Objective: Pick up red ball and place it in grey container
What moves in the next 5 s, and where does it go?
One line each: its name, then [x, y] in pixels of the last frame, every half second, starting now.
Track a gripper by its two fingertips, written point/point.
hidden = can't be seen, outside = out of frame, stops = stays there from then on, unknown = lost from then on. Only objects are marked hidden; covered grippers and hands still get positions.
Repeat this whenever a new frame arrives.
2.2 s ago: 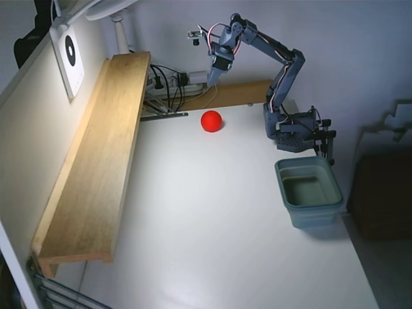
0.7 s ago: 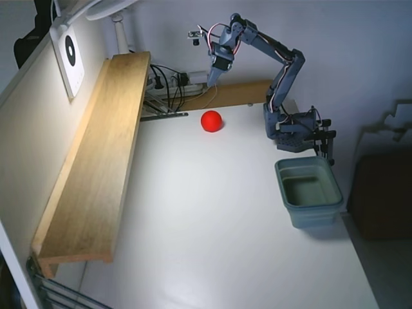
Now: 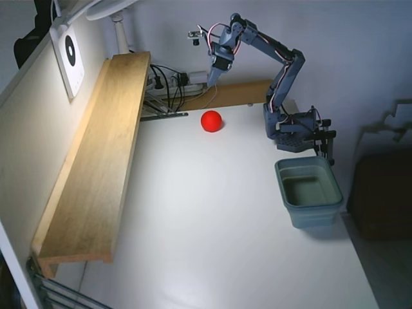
gripper: [208, 87]/[208, 87] [208, 87]/[208, 87] [208, 87]/[208, 87] [208, 86]/[207, 98] [211, 78]/[203, 90] [217, 72]/[204, 82] [220, 70]/[205, 80] [216, 76]/[202, 86] [206, 78]/[192, 88] [201, 78]/[186, 88] [204, 76]/[189, 85]

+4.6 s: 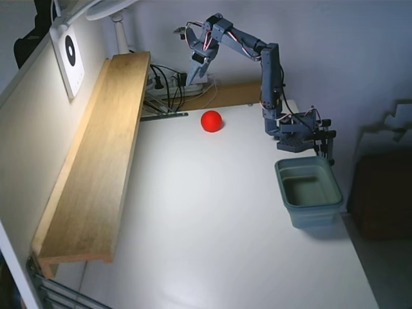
red ball: [211, 121] [211, 121] [211, 121] [211, 121] [211, 121] [211, 121] [211, 121] [212, 121] [212, 121] [212, 116] [212, 110]
gripper: [201, 78]/[186, 88] [204, 76]/[189, 85] [205, 82]/[189, 92] [206, 89]/[190, 99] [207, 97]/[192, 107] [208, 105]/[193, 116] [209, 114]/[194, 124] [210, 120]/[196, 131] [210, 122]/[196, 132] [210, 123]/[200, 130] [210, 123]/[200, 130]

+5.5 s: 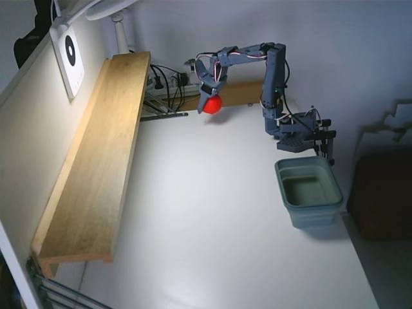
red ball: [212, 104] [207, 83] [202, 79] [204, 92] [207, 109] [226, 122] [269, 128] [301, 134] [294, 135] [294, 139] [294, 143]
gripper: [209, 108]/[199, 115] [205, 85]/[194, 91] [203, 80]/[193, 86] [187, 97]/[183, 105] [187, 118]/[192, 126] [208, 136]/[222, 144] [250, 149]/[272, 152] [297, 151]/[321, 150] [285, 152]/[309, 151] [285, 157]/[309, 157] [285, 161]/[310, 161]

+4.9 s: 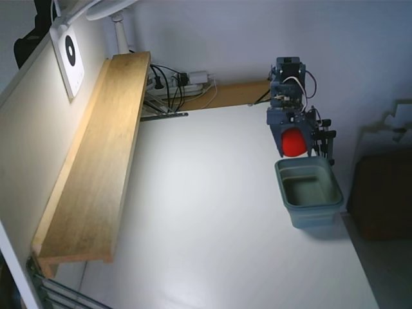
red ball: [294, 142] [294, 147] [293, 158] [297, 181] [307, 198] [313, 199] stops
gripper: [285, 161]/[310, 161] [285, 161]/[310, 161] [285, 176]/[309, 176] [285, 185]/[317, 186] [285, 185]/[321, 185] [285, 185]/[321, 185] [273, 183]/[306, 185] [244, 169]/[267, 174] [215, 144]/[226, 150] [203, 118]/[207, 121] [206, 99]/[206, 100]

